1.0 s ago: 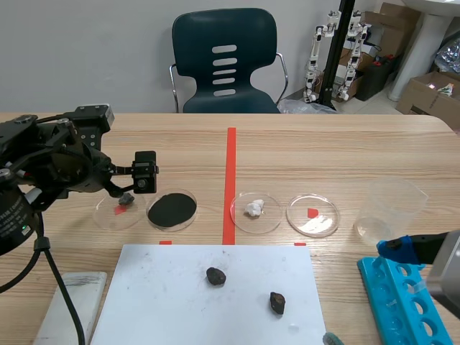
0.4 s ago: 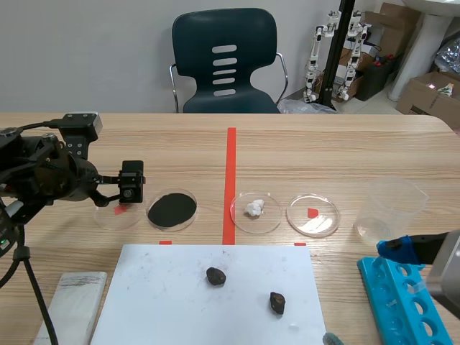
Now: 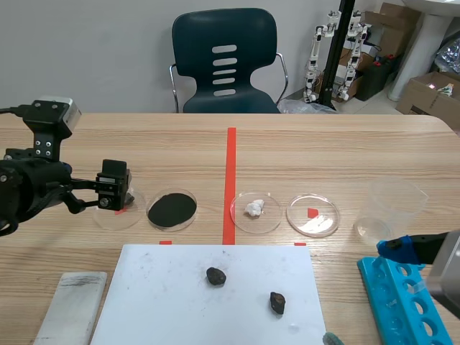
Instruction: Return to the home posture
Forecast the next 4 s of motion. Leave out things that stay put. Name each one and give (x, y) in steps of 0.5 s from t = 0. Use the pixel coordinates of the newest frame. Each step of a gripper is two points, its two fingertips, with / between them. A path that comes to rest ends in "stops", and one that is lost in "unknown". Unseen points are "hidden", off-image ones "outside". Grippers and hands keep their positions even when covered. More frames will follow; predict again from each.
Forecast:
left gripper: (55, 162)/(127, 178) (83, 193)/(145, 226) (54, 217)/(117, 263) (46, 220)/(109, 269) stops

